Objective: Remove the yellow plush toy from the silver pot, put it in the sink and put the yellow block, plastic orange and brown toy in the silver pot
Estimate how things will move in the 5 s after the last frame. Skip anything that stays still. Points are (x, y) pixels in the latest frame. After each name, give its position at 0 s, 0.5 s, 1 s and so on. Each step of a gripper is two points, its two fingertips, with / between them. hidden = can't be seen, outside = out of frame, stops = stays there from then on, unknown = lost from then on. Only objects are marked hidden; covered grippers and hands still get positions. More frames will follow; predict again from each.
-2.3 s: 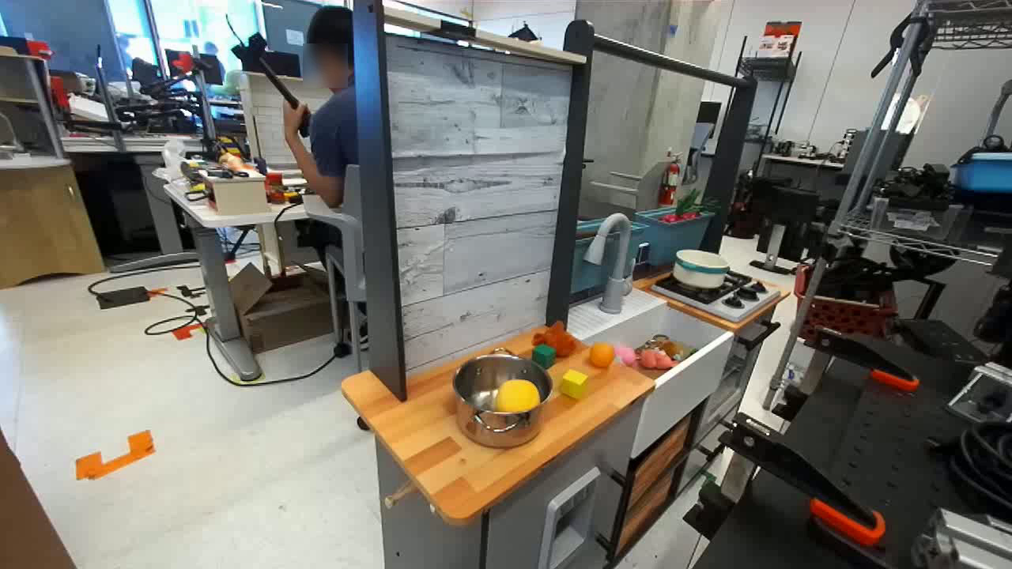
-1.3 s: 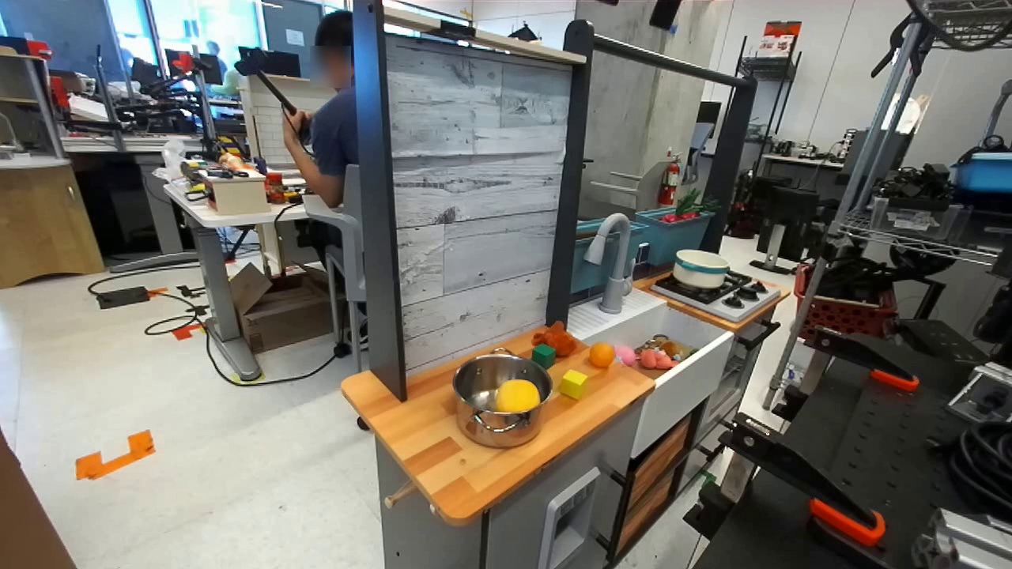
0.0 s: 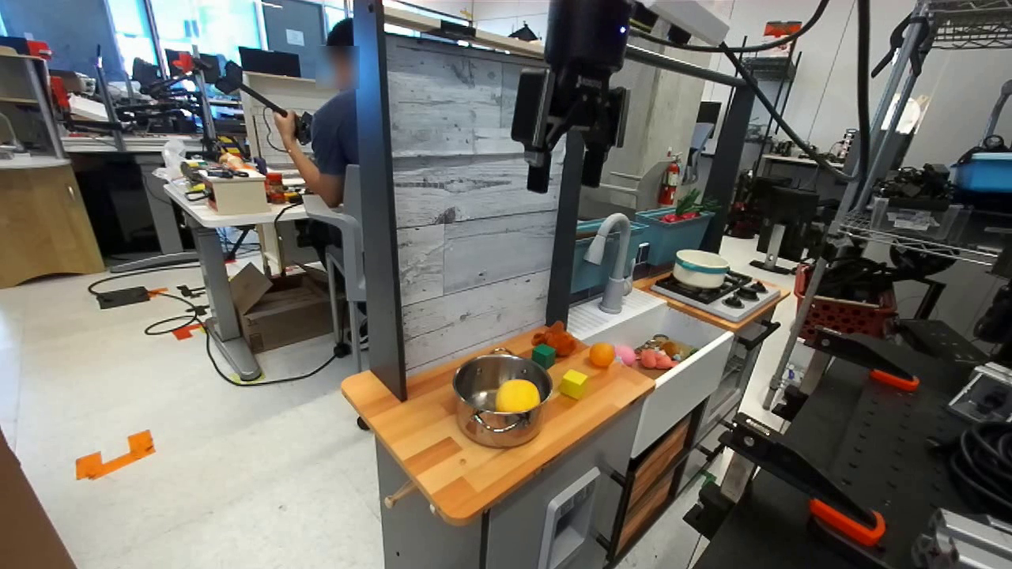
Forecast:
yellow plush toy: (517, 398) (517, 398) (517, 398) (517, 398) (517, 398) (517, 398) (517, 398) (517, 398) (515, 398) (509, 390) (482, 286)
gripper: (588, 185)/(540, 191) (580, 210)/(533, 225) (560, 245)/(512, 268) (567, 279)/(518, 307) (564, 301)/(515, 330) (539, 313)/(485, 338) (531, 355)/(476, 380) (537, 370)/(483, 397) (536, 385)/(493, 407) (517, 388)/(501, 396) (491, 283)/(478, 286)

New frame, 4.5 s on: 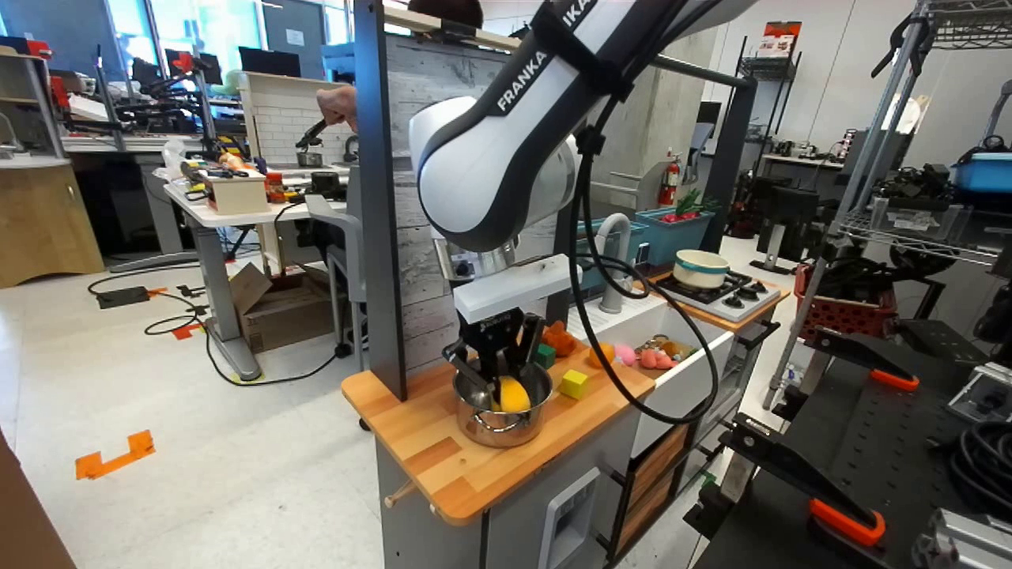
yellow plush toy: (511, 397) (484, 293) (560, 241) (644, 192) (709, 156) (713, 161) (699, 175) (679, 228) (666, 337) (666, 348) (666, 348)
gripper: (519, 390)/(502, 399) (491, 291)/(479, 295) (533, 174)/(519, 175) (681, 157)/(668, 157) (721, 151)/(708, 152) (727, 155)/(715, 157) (706, 172)/(694, 173) (706, 177)/(671, 180) (703, 175)/(652, 177) (650, 207)/(598, 204) (632, 246)/(572, 254)

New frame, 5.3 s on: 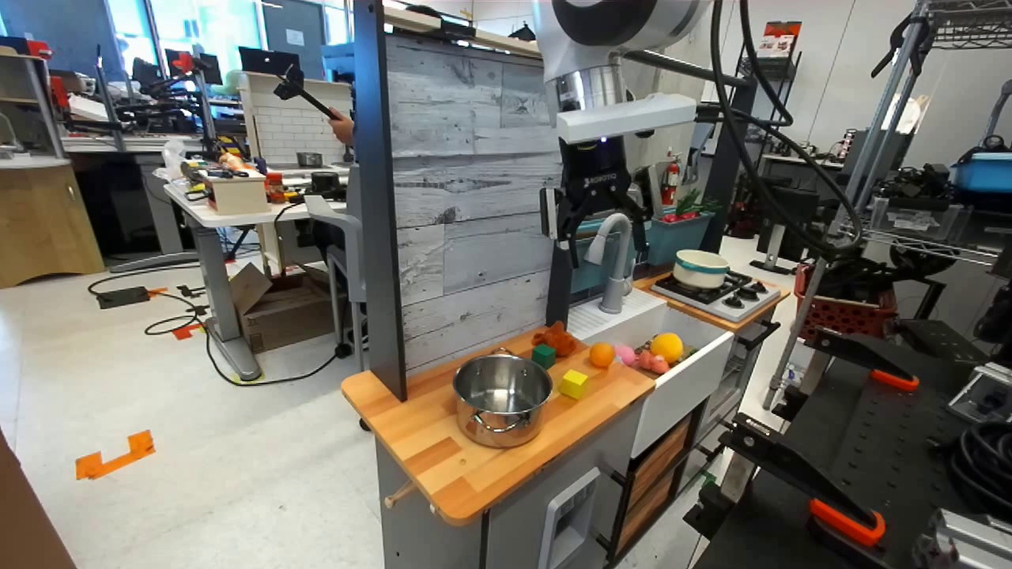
yellow block: (574, 384) (574, 384) (574, 384) (574, 384) (574, 384) (574, 384) (574, 384) (576, 384) (581, 384) (563, 358) (542, 300)
silver pot: (501, 398) (501, 398) (501, 398) (501, 398) (501, 398) (501, 398) (506, 396) (510, 386) (512, 372) (506, 386) (501, 396)
gripper: (639, 250)/(578, 266) (617, 273)/(559, 290) (625, 306)/(569, 324) (639, 322)/(586, 342) (617, 334)/(563, 354) (606, 343)/(553, 364) (611, 353)/(559, 373) (601, 366)/(567, 380) (592, 371)/(572, 379) (577, 352)/(556, 360) (549, 284)/(527, 287)

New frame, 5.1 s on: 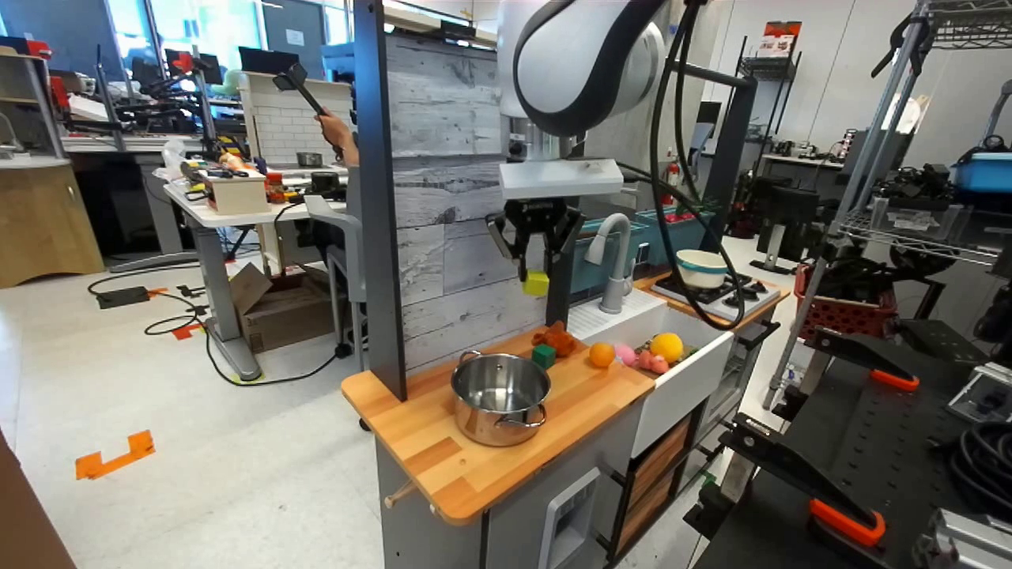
yellow block: (536, 283) (497, 286) (498, 302) (495, 380) (495, 395) stops
gripper: (547, 274)/(525, 277) (506, 275)/(481, 277) (509, 292)/(484, 294) (531, 287)/(482, 291) (580, 240)/(527, 248) (646, 257)/(594, 267) (659, 299)/(607, 312) (645, 310)/(595, 322) (633, 326)/(584, 340) (629, 339)/(580, 353) (619, 350)/(579, 362)

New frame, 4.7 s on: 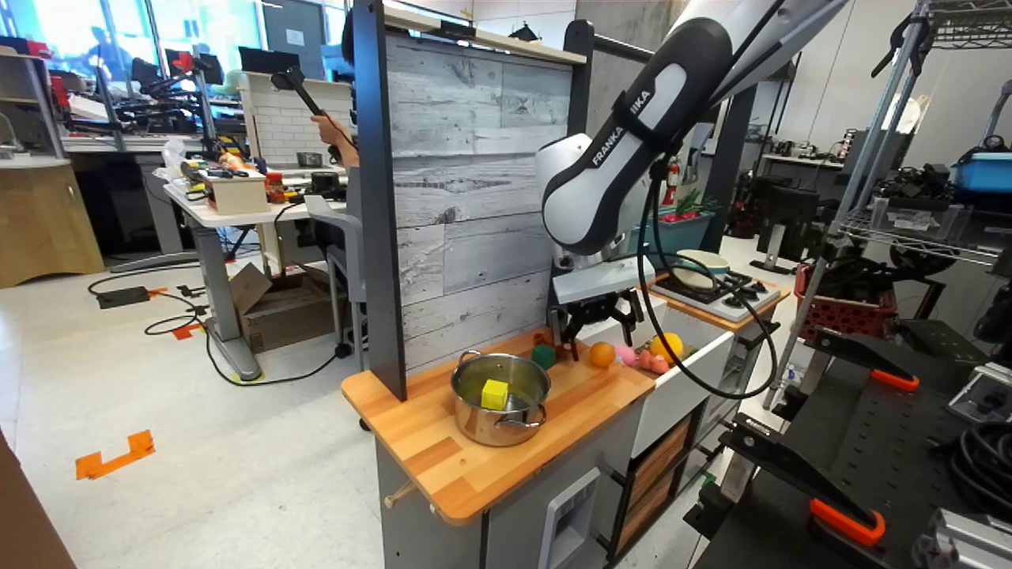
plastic orange: (601, 356) (591, 350) (579, 330) (562, 301) (542, 316) (523, 376) (503, 436) hidden hidden hidden hidden
gripper: (627, 343)/(579, 357) (613, 351)/(581, 360) (589, 329)/(566, 335) (576, 295)/(550, 300) (546, 294)/(518, 301) (512, 300)/(482, 309) (521, 288)/(464, 304) (524, 283)/(461, 301) (543, 271)/(485, 289) (605, 280)/(557, 300) (599, 299)/(553, 317)

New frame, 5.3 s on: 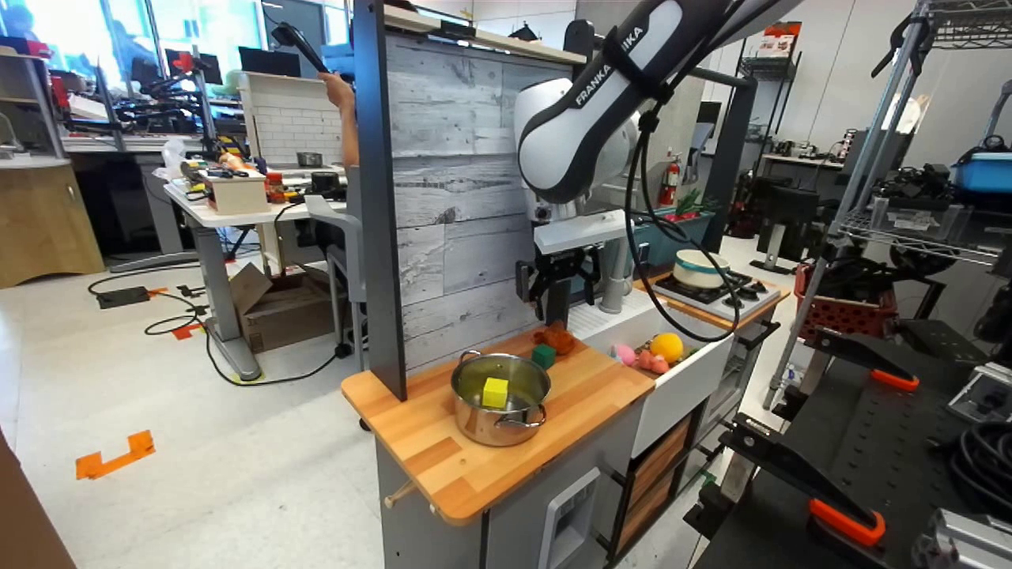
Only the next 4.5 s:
brown plush toy: (555, 340) (556, 339) (558, 338) (546, 325) (532, 309) (513, 293) (486, 279) (513, 279) (549, 282) (546, 275)
gripper: (589, 302)/(543, 316) (588, 313)/(543, 328) (591, 330)/(549, 349) (579, 343)/(561, 352) (553, 336)/(553, 336) (510, 291)/(509, 292) (494, 287)/(493, 287) (557, 312)/(556, 312) (585, 303)/(585, 303) (569, 284)/(569, 284)

